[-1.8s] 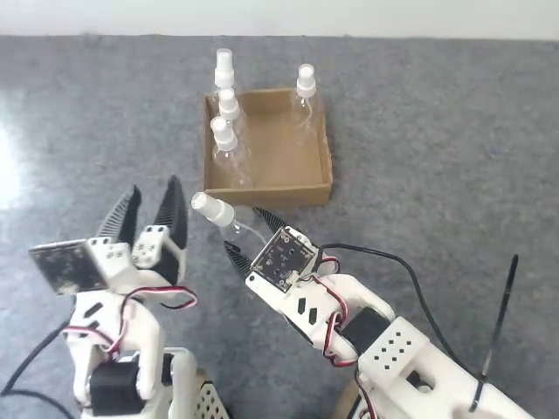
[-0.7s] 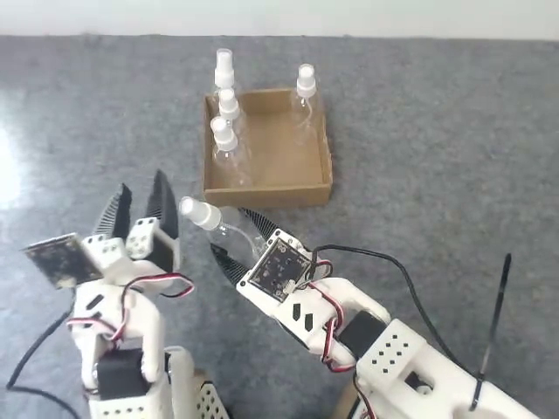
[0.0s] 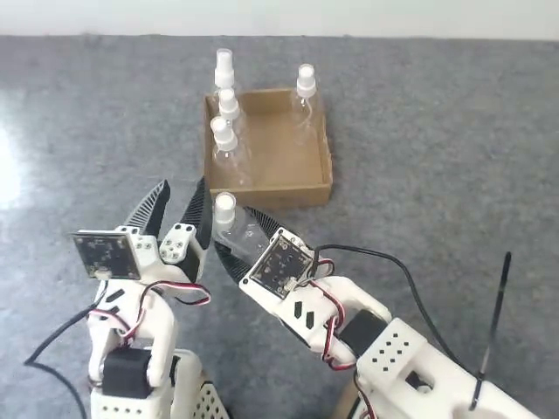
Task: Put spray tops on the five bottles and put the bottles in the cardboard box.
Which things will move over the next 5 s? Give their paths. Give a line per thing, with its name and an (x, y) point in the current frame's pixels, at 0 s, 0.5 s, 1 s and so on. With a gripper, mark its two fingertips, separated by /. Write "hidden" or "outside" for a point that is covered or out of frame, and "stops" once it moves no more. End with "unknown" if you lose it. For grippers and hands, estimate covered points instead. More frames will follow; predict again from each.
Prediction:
clear spray bottle with white top: (238, 230) (240, 234) (240, 237) (244, 230) (259, 211) (279, 188) (299, 165) (300, 144) (299, 134) stops
left gripper: (166, 180)/(204, 176) (173, 179)/(212, 179) (171, 181)/(210, 181) (142, 192)/(180, 186) (123, 202)/(160, 193) (120, 208)/(156, 199) (117, 214)/(153, 204) stops
right gripper: (214, 241)/(244, 207) (215, 244)/(245, 208) (214, 246)/(243, 209) (220, 239)/(249, 205) (236, 219)/(269, 189) (255, 192)/(292, 168) (274, 166)/(315, 147) (275, 147)/(317, 132) (276, 137)/(315, 126) (281, 133)/(319, 124) (281, 135)/(319, 125)

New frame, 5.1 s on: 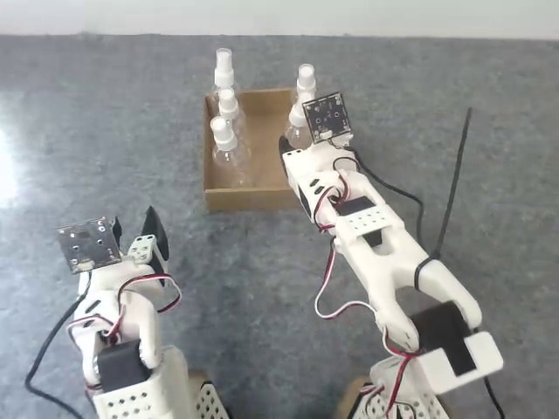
clear spray bottle with white top: (302, 132) (302, 133) (306, 135) (309, 138) stops
left gripper: (116, 216)/(151, 206) (116, 216)/(151, 206) (118, 218)/(152, 208) (119, 218)/(153, 209) (119, 218)/(153, 209) (119, 218)/(153, 209) (118, 217)/(152, 207) (116, 213)/(141, 205) (128, 208)/(146, 203) (139, 203)/(156, 200) (139, 201)/(156, 198)
right gripper: (281, 135)/(319, 126) (281, 137)/(318, 127) (289, 138)/(324, 130) (292, 144)/(327, 135) (293, 149)/(331, 137) (298, 154)/(335, 142) (303, 158)/(333, 149) (310, 159)/(327, 155) (316, 160)/(326, 159) (323, 161)/(332, 159) (334, 161)/(341, 159)

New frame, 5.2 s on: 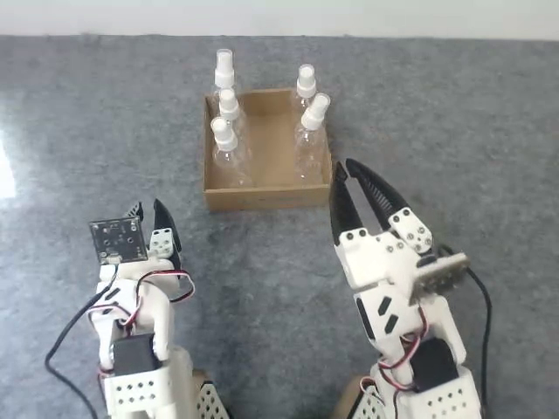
left gripper: (140, 202)/(156, 198) (140, 202)/(156, 198) (140, 202)/(156, 198) (140, 202)/(156, 198) (140, 202)/(156, 198) (140, 202)/(156, 198) (139, 202)/(156, 198) (148, 213)/(165, 211) (165, 244)/(181, 242) (171, 264)/(184, 262) (171, 265)/(181, 263)
right gripper: (339, 161)/(347, 159) (343, 162)/(352, 159) (376, 159)/(384, 158) (380, 187)/(388, 187) (384, 216)/(391, 217) (383, 232)/(391, 233) (380, 270)/(389, 271) (380, 286)/(388, 287) stops

